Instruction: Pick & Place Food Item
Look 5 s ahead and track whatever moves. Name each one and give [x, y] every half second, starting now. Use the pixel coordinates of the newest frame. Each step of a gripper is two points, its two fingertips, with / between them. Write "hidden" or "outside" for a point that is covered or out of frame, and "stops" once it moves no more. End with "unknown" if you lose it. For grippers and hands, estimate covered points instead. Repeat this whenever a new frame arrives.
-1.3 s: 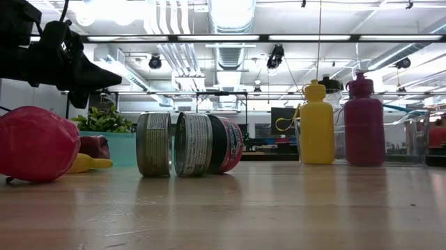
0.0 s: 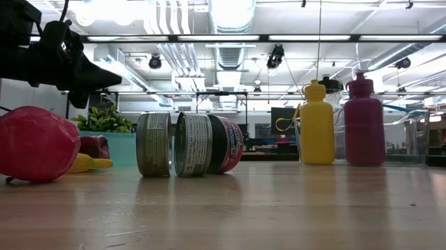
robot's left gripper: [121, 80]/[121, 80] [121, 80]/[121, 80] [121, 80]/[121, 80] [121, 80]/[121, 80] [121, 80]/[121, 80] [121, 80]/[121, 80] [121, 80]/[121, 80] [121, 80]/[121, 80] [121, 80]/[121, 80] [121, 80]/[121, 80] [114, 57]/[114, 57]
robot's right gripper: outside outside outside outside outside outside outside/[292, 5] outside/[295, 10] stops

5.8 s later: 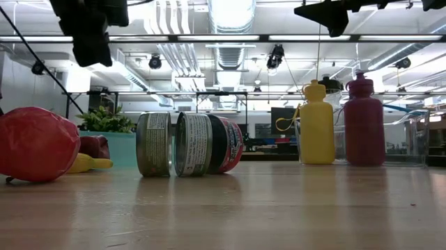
red toy fruit: [36, 144] [36, 144] [36, 144] [36, 144] [36, 144] [36, 145] [32, 145] [28, 146] stops
robot's left gripper: [111, 66]/[111, 66] [94, 65]/[94, 61] [69, 74]/[72, 41] [56, 72]/[57, 27] [63, 105]/[66, 73] [48, 127]/[37, 103] [48, 145]/[35, 121] [44, 154]/[30, 131] [41, 158]/[30, 137] [41, 157]/[31, 139] [56, 120]/[49, 93]

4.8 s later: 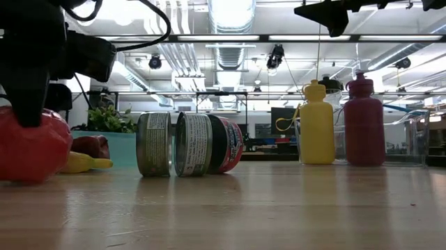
red toy fruit: [26, 144] hidden hidden hidden hidden hidden [360, 34] [350, 74] [341, 115] [335, 139] [325, 79]
robot's left gripper: [43, 146]/[33, 128] [109, 71]/[108, 28] outside outside outside outside [321, 52]/outside [302, 134]/[345, 97] [300, 146]/[347, 102] [299, 145]/[351, 93] [294, 100]/[339, 31]

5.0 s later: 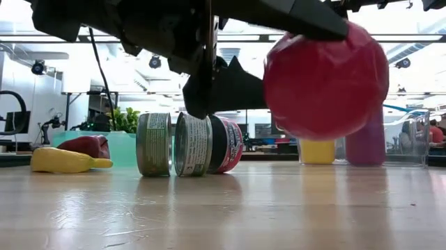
red toy fruit: [325, 79] [306, 122] [307, 130] [309, 139] [312, 141] [315, 141] [318, 140] stops
robot's left gripper: [294, 100]/[339, 31] [279, 132]/[320, 90] [279, 153]/[324, 117] [278, 155]/[323, 119] [278, 155]/[323, 119] [284, 148]/[329, 107] [291, 145]/[333, 103] stops

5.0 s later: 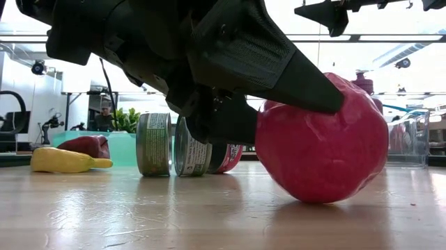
red toy fruit: [321, 139] [331, 121] [346, 69] [332, 12] hidden hidden hidden [291, 131] [289, 141] [286, 141] [286, 141]
robot's left gripper: [293, 145]/[333, 103] [303, 126]/[341, 83] [316, 90]/[355, 34] [307, 18]/outside outside [301, 31]/outside [269, 96]/[287, 46] [275, 127]/[300, 93] [272, 144]/[295, 116] [267, 152]/[287, 130] [266, 154]/[285, 133]

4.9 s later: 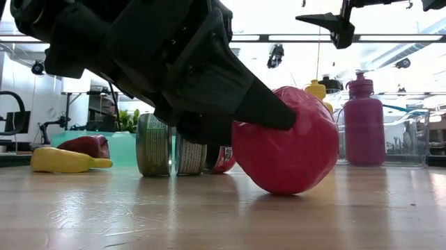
red toy fruit: [286, 141] [285, 141] [285, 141] [287, 93] [286, 71] [285, 49] [284, 27] [284, 28] [277, 47] [260, 83] [255, 91]
robot's left gripper: [267, 153]/[285, 132] [266, 155]/[285, 134] [266, 155]/[284, 135] [273, 107]/[287, 69] [275, 59]/[293, 18] [272, 42]/[290, 5] [272, 42]/[291, 4] [272, 42]/[291, 4] [266, 58]/[283, 28] [251, 89]/[262, 75] [248, 93]/[258, 83]
robot's right gripper: outside/[295, 17] outside/[293, 28] outside/[287, 3] outside/[327, 27] outside/[327, 27] outside/[330, 43] outside/[323, 44] outside/[323, 44] outside/[323, 44] outside/[322, 43] outside/[323, 46]

